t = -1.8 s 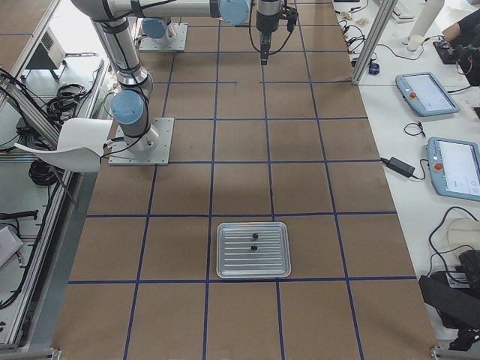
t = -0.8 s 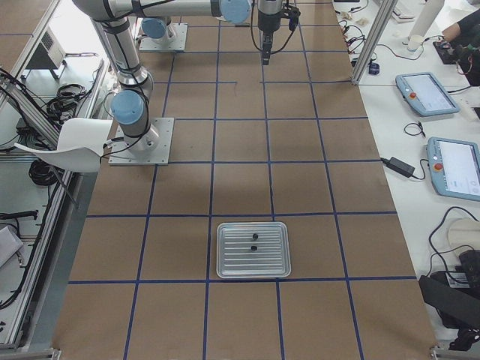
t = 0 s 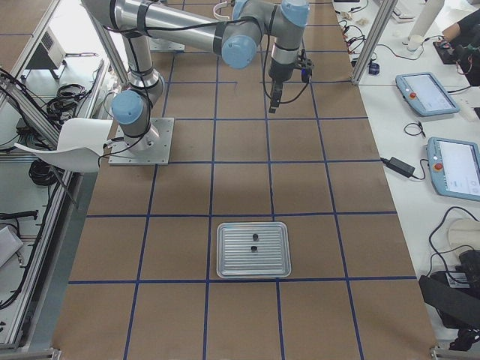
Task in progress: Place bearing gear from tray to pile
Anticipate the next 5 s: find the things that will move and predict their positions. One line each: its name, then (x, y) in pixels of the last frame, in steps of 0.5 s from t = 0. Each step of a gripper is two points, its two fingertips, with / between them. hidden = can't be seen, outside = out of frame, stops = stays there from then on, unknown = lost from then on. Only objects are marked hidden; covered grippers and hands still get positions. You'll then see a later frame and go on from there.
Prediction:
small black bearing gear: (253, 248) (253, 248) (253, 248) (253, 248) hidden hidden hidden hidden hidden hidden (262, 233)
robot's right gripper: (273, 98)/(272, 113) (268, 146)/(267, 166) (267, 200)/(261, 223) (265, 227)/(258, 250) (260, 240)/(252, 263) (258, 243)/(250, 266) (258, 244)/(251, 265) (257, 243)/(251, 262) (256, 245)/(253, 258) (256, 249)/(256, 252) (268, 226)/(267, 229)

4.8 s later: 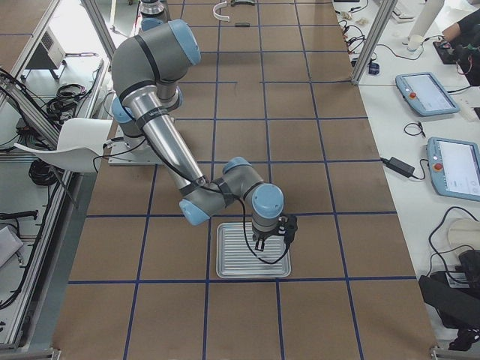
small black bearing gear: (259, 248) (268, 201) (277, 154) (282, 112) (276, 88) (269, 78) stops
robot's left gripper: outside outside outside outside outside outside outside outside outside (266, 24)/(268, 34) (263, 53)/(265, 62)
robot's right gripper: (263, 238)/(262, 242) (277, 195)/(276, 198) (285, 136)/(284, 139) (284, 92)/(282, 94) (281, 75)/(279, 77) (271, 79)/(269, 80) (268, 79)/(264, 83) (278, 78)/(271, 88) (288, 98)/(283, 112) (280, 151)/(279, 170) (269, 203)/(272, 226)

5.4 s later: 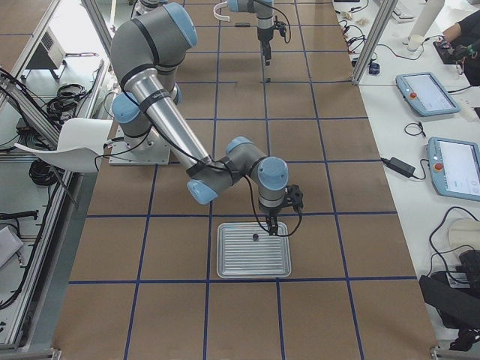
small black bearing gear: (255, 237) hidden hidden hidden hidden (260, 239) (266, 186) (272, 133) (273, 102) (268, 91) (263, 81)
robot's left gripper: (264, 66)/(267, 75) (266, 76)/(270, 85) (265, 79)/(268, 87) (265, 79)/(266, 84) (265, 79)/(266, 83) (268, 62)/(269, 66) (267, 29)/(267, 32) (252, 13)/(251, 15) (237, 10)/(237, 12) (235, 10)/(235, 13) (252, 3)/(251, 10)
robot's right gripper: (263, 219)/(268, 241) (256, 225)/(261, 246) (254, 228)/(258, 247) (254, 231)/(257, 244) (255, 234)/(256, 240) (253, 220)/(254, 226) (267, 167)/(267, 173) (277, 125)/(276, 129) (275, 89)/(273, 92) (265, 80)/(263, 83) (265, 80)/(261, 84)

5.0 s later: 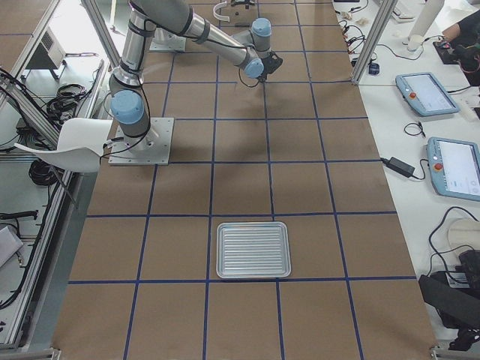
robot's left gripper: (251, 3)/(250, 9) (261, 11)/(259, 19) (262, 31)/(262, 41) (261, 53)/(262, 64) (262, 68)/(263, 80) (260, 73)/(262, 85) (260, 76)/(261, 86) (262, 78)/(263, 87) (262, 80)/(263, 86) (263, 79)/(263, 82) (268, 58)/(268, 61)
robot's right gripper: (264, 80)/(261, 83) (272, 74)/(264, 85) (274, 72)/(269, 86) (256, 53)/(251, 68) (261, 43)/(258, 58) stops

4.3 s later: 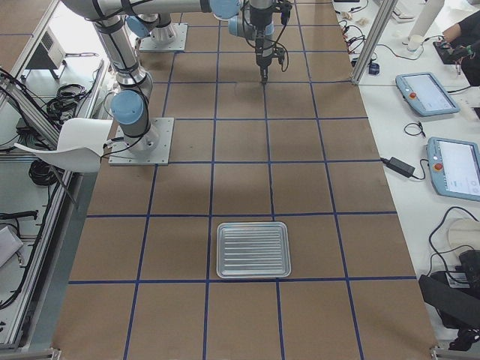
robot's left gripper: (262, 81)/(263, 84) (266, 71)/(266, 74) (267, 38)/(267, 41) (253, 15)/(252, 18) (237, 8)/(237, 10) (233, 9)/(233, 12) (235, 13)/(236, 15) (238, 13)/(238, 15) (241, 8)/(241, 13) outside outside

